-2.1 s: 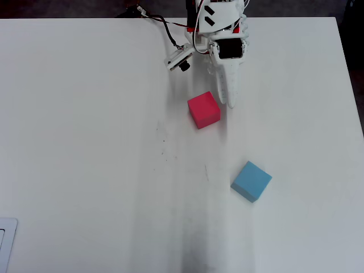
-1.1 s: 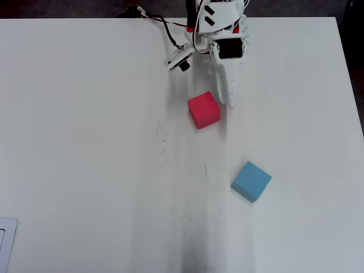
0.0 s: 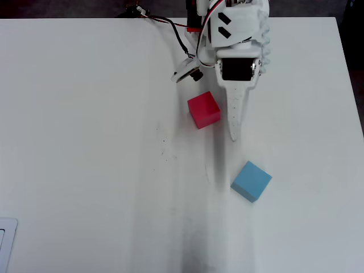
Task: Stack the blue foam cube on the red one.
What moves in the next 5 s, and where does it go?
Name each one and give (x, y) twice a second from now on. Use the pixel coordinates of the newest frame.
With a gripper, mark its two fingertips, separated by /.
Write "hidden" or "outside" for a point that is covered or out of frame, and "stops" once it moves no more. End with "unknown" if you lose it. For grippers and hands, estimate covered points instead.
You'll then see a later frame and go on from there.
blue foam cube: (251, 181) (251, 181) (251, 181) (250, 182) (249, 184) (247, 185) (246, 177) (250, 153) (236, 109) (207, 92) (198, 96)
gripper: (242, 117)/(233, 127) (259, 136)/(249, 152) (262, 158)/(244, 175) (270, 160)/(254, 176) (260, 167)/(246, 179) (254, 167)/(247, 172) (250, 160)/(244, 165) (259, 141)/(253, 146) (241, 91)/(235, 95) (213, 79)/(208, 82) (205, 86)/(200, 90)

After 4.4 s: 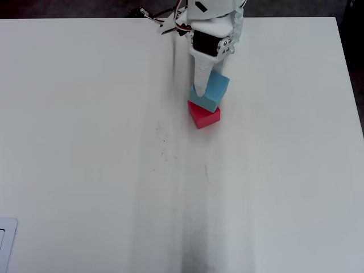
blue foam cube: (209, 91) (199, 96) (195, 97) stops
gripper: (217, 79)/(212, 82) (205, 85)/(200, 88) (204, 89)/(199, 92) (208, 80)/(198, 86) (225, 66)/(220, 71) (223, 69)/(222, 71) (224, 82)/(224, 83) (225, 85)/(225, 86) (222, 86)/(221, 88) (223, 89)/(222, 91) (223, 89)/(222, 91)

